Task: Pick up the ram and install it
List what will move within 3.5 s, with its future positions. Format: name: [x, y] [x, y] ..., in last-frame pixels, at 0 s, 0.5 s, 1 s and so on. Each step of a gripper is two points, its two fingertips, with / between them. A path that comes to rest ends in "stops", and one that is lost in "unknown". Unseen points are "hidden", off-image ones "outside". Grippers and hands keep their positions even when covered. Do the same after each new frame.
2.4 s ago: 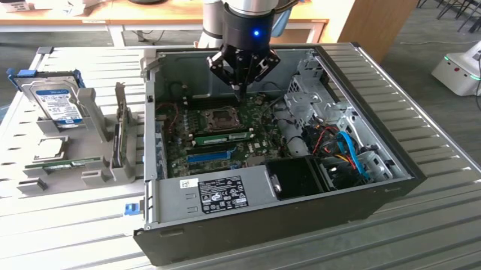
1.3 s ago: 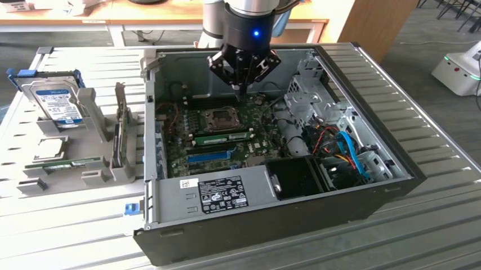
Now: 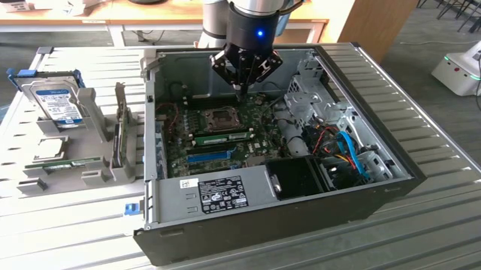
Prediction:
black robot gripper: [240, 101]/[243, 101] [238, 101]/[240, 101] [235, 102]/[237, 102] [232, 103]/[234, 103] stops

